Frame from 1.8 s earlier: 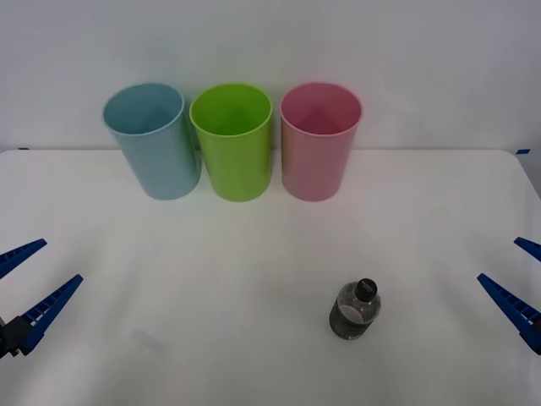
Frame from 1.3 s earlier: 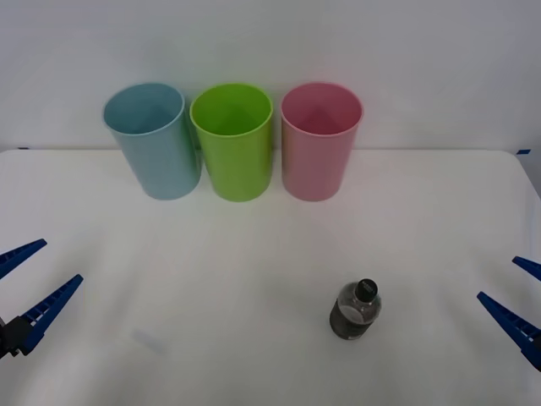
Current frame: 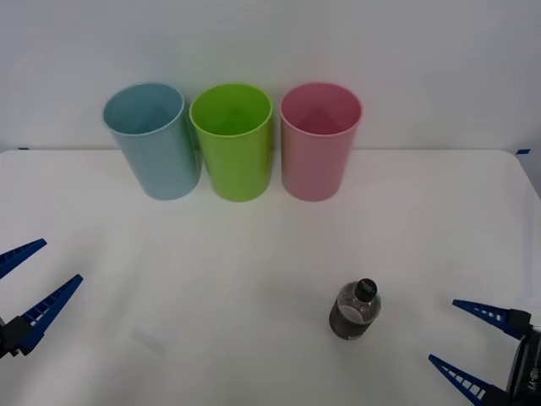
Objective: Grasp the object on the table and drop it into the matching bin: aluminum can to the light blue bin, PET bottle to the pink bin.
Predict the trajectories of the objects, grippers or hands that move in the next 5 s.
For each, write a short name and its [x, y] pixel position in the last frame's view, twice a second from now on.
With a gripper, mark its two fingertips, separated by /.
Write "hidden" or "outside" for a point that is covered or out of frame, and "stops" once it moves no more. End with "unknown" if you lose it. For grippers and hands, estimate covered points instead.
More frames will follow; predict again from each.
PET bottle with black cap: [354, 310] [354, 310] [354, 310] [354, 310] [354, 310] [355, 309] [359, 299] [374, 264] [395, 214] [401, 164] [390, 112]
robot's right gripper: [437, 354]/[459, 304] [398, 351]/[420, 302] [365, 345]/[387, 299] [338, 331]/[363, 286] [323, 325]/[349, 281] [329, 313]/[343, 289] [334, 302]/[341, 290] [346, 274]/[354, 262] [365, 225]/[373, 214] [382, 153]/[391, 144] [382, 87]/[393, 79]

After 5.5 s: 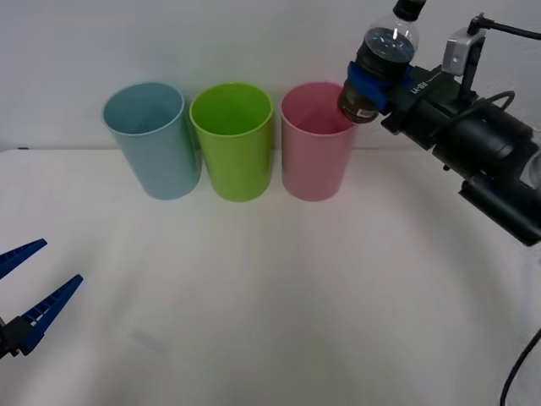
PET bottle with black cap: [380, 63] [355, 57] [330, 51] hidden hidden hidden hidden hidden hidden hidden hidden
robot's right gripper: [353, 59]/[365, 53] [319, 47]/[331, 43] [309, 44]/[321, 40] [301, 48]/[332, 37] [304, 50]/[350, 34] [328, 79]/[373, 56] [358, 155]/[400, 121] [402, 243]/[439, 198] [440, 306]/[476, 255] [469, 350]/[502, 298] [474, 372]/[499, 317]

